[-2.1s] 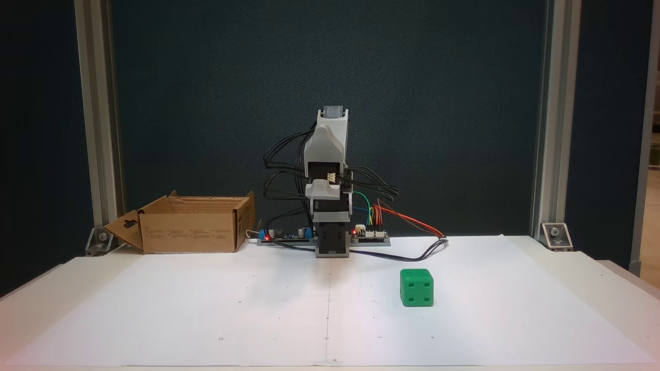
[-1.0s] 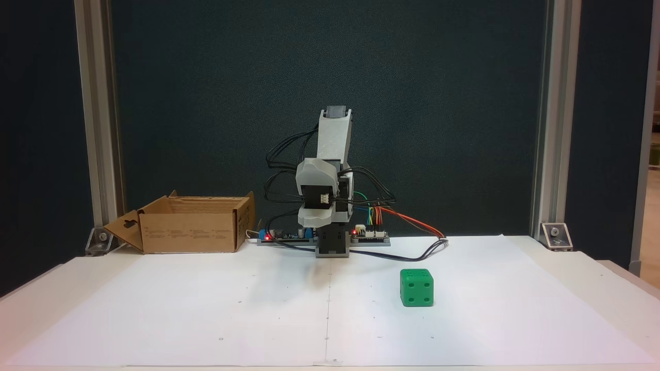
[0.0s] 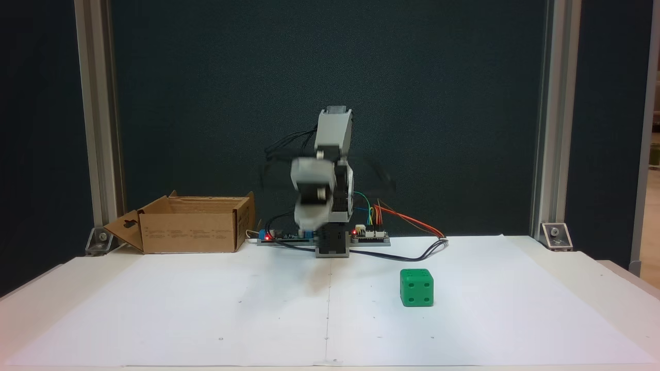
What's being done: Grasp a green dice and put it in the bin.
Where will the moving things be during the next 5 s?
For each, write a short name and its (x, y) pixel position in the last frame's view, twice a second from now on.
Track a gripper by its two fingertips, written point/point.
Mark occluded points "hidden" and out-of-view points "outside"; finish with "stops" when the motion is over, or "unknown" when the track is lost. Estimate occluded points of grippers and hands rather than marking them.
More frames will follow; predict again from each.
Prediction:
gripper: (311, 172)/(312, 215) (358, 170)/(363, 202) (370, 181)/(371, 188) (380, 197)/(381, 194) (407, 230)/(406, 223) (429, 249)/(423, 240) (424, 260)/(420, 250) (423, 273)/(420, 263) (423, 289)/(420, 275) (424, 302)/(420, 286) (422, 307)/(419, 291)

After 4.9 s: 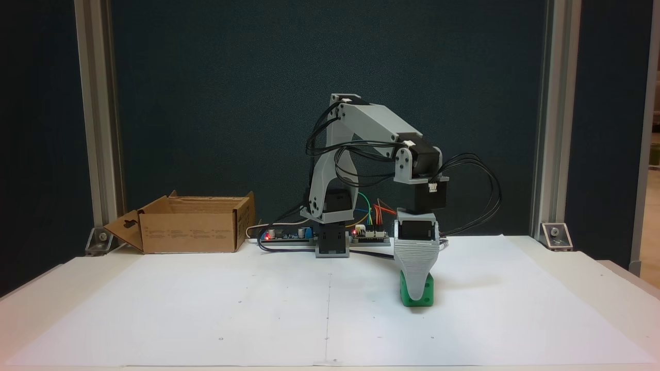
green dice: (417, 288) (417, 288) (416, 285) (371, 195) (294, 166) (210, 168) (192, 206) hidden hidden hidden hidden
gripper: (422, 307)/(419, 291) (423, 314)/(420, 297) (420, 310)/(418, 301) (388, 195)/(392, 196) (275, 183)/(291, 188) (190, 166)/(208, 172) (172, 212)/(189, 214) (156, 197)/(187, 204) (191, 121)/(221, 151) (315, 185)/(323, 217) (312, 222)/(320, 254)

